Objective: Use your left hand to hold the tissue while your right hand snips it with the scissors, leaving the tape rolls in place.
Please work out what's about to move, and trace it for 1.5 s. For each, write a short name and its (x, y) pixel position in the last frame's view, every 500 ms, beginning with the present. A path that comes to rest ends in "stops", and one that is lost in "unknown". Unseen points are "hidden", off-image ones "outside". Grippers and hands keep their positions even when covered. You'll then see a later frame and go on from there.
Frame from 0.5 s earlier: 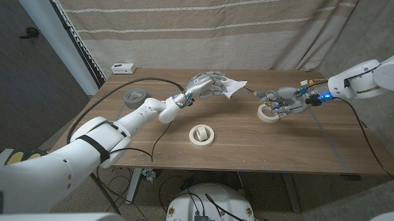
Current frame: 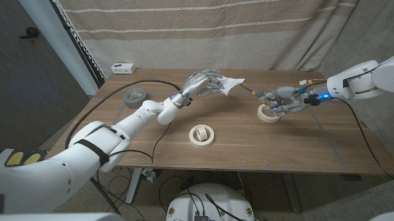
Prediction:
scissors with grey and yellow handles: (257, 94) (255, 90) (254, 87) (255, 86)
robot's right hand: (266, 105) (265, 101) (265, 96) (266, 95)

